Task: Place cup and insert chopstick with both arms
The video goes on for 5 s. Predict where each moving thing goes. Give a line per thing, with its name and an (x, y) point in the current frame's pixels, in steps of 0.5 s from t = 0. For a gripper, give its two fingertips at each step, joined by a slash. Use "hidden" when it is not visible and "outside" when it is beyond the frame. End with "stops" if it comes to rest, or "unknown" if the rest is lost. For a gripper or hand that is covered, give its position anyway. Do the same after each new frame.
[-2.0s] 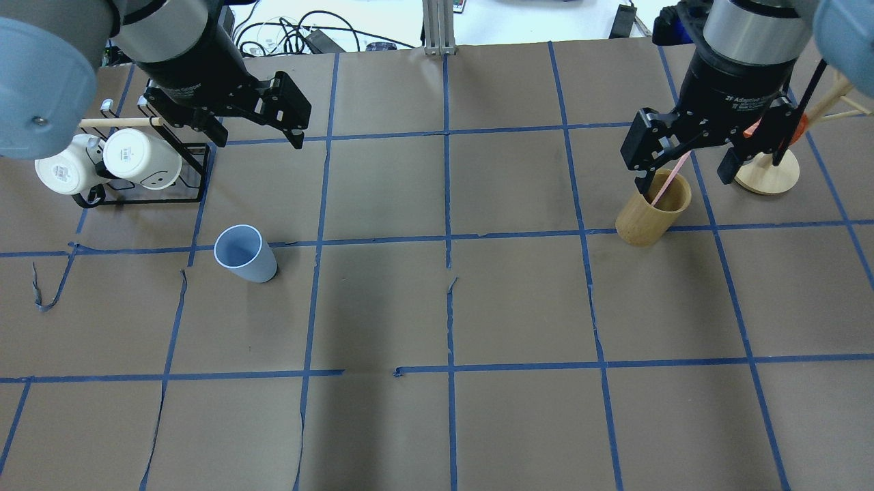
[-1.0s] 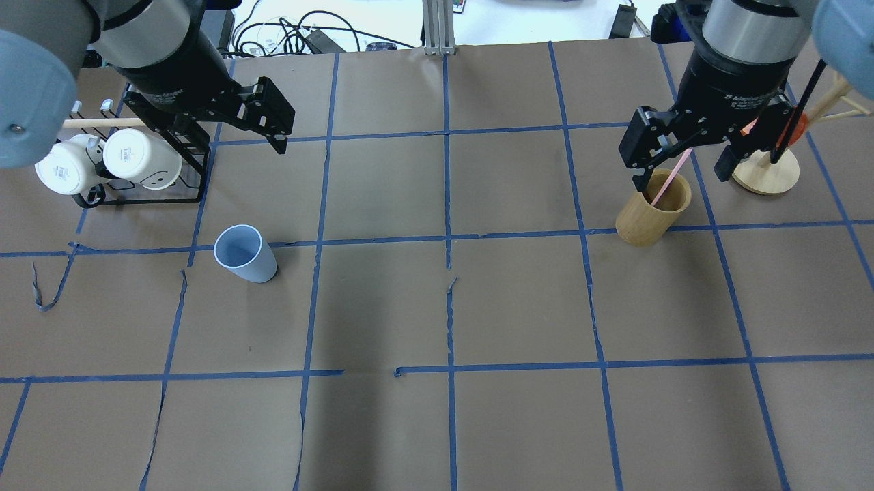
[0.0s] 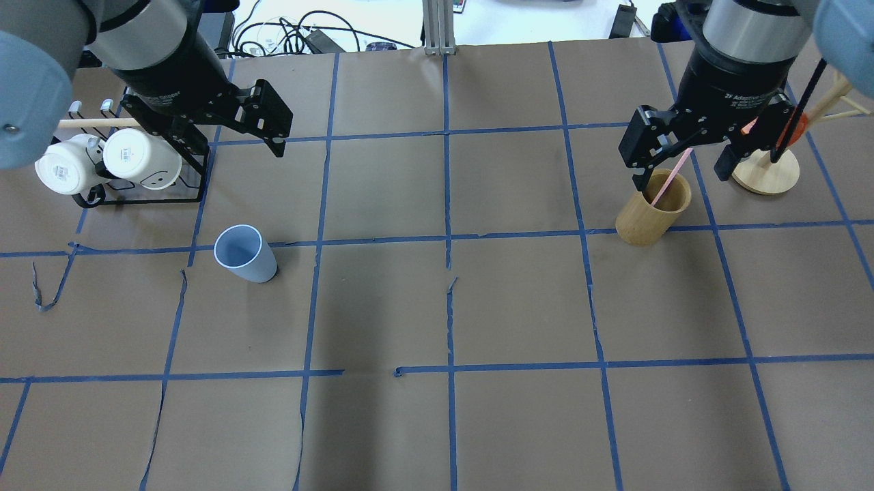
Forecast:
light blue cup: (246, 254) (246, 254) (246, 254) (246, 254) (246, 254) (246, 254) (246, 254) (246, 254) (246, 254) (265, 250) (322, 237)
robot's left gripper: (208, 150)/(279, 150) (199, 154)/(270, 154) (194, 155)/(265, 157) (176, 174)/(244, 177) (157, 209)/(218, 211) (216, 234)/(266, 239) (236, 247)/(280, 253) (252, 253)/(271, 256) (262, 255)/(264, 256) (284, 250)/(286, 251) (352, 235)/(355, 235)
robot's right gripper: (640, 184)/(715, 176) (640, 182)/(716, 174) (641, 180)/(716, 172) (639, 172)/(714, 163) (651, 139)/(723, 134) (683, 128)/(748, 132) (662, 141)/(718, 149) (664, 138)/(711, 145) (679, 135)/(698, 138) (688, 133)/(709, 137) (688, 131)/(707, 135)

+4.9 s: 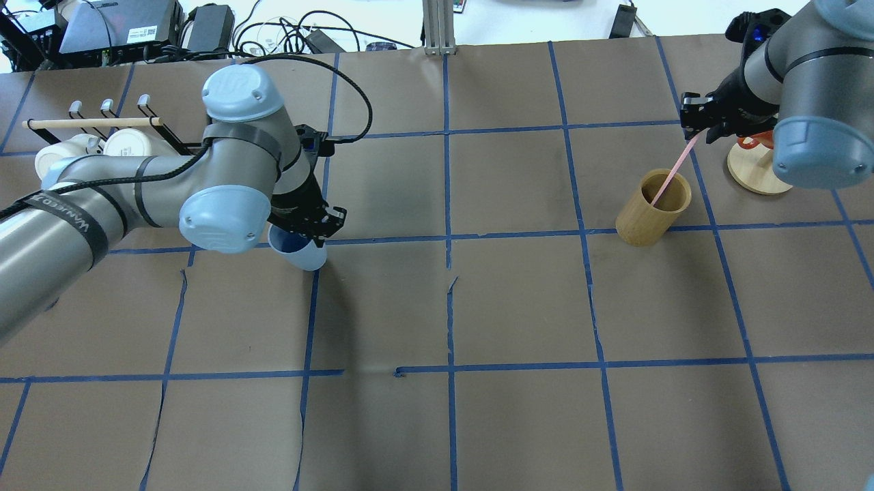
light blue cup: (298, 243) (375, 222) (414, 198) (433, 205) (447, 218) (454, 222) stops
pink chopstick: (671, 175) (672, 173) (672, 173) (671, 174) (674, 170) (678, 161) (686, 147) (709, 110) (654, 107) (560, 118) (545, 121)
robot's left gripper: (332, 240)/(335, 240) (398, 218)/(401, 218) (434, 193)/(436, 192) (453, 202)/(455, 201) (466, 217)/(470, 217) (456, 222)/(481, 220) (442, 210)/(493, 208) (410, 175)/(462, 178) (376, 135)/(432, 139) (393, 99)/(454, 101) (354, 121)/(413, 130)
robot's right gripper: (690, 132)/(710, 136) (683, 129)/(702, 133) (684, 130)/(702, 134) (687, 132)/(699, 134) (691, 130)/(697, 131) (700, 108)/(706, 109) (715, 87)/(721, 88) (747, 35)/(754, 36) (660, 35)/(667, 37) (571, 58)/(578, 59) (562, 65)/(568, 66)

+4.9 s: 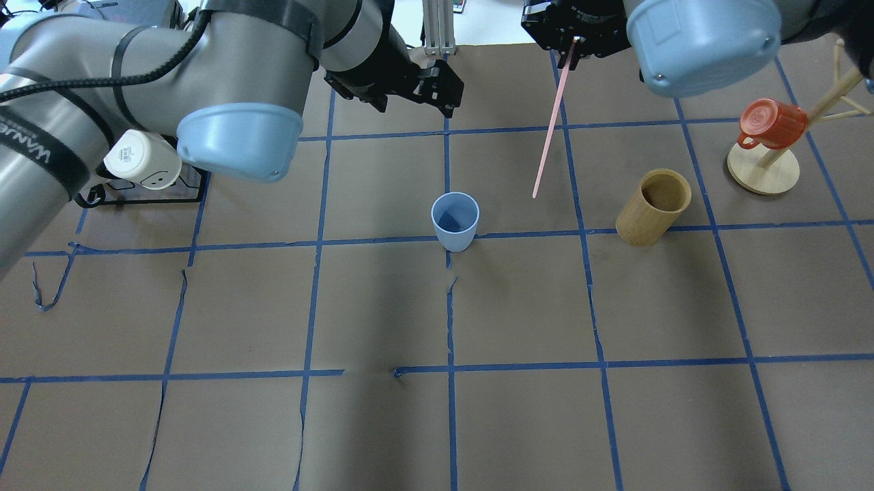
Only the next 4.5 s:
pink chopstick: (554, 120) (520, 125) (493, 139) (467, 156) (461, 174) (463, 187) stops
robot's left gripper: (373, 119)/(432, 128) (272, 145)/(337, 150) (206, 178)/(278, 175) (207, 182)/(278, 178) (204, 181)/(275, 178) (205, 181)/(275, 179) (208, 184)/(277, 183) (210, 183)/(278, 183) (210, 185)/(277, 187) (195, 191)/(257, 194)
robot's right gripper: (564, 65)/(571, 66) (538, 69)/(544, 70) (504, 81)/(510, 82) (477, 103)/(483, 105) (474, 110)/(479, 112) (470, 112)/(488, 117) (458, 103)/(517, 117) (504, 113)/(568, 129) (591, 131)/(662, 133) (611, 158)/(683, 152)

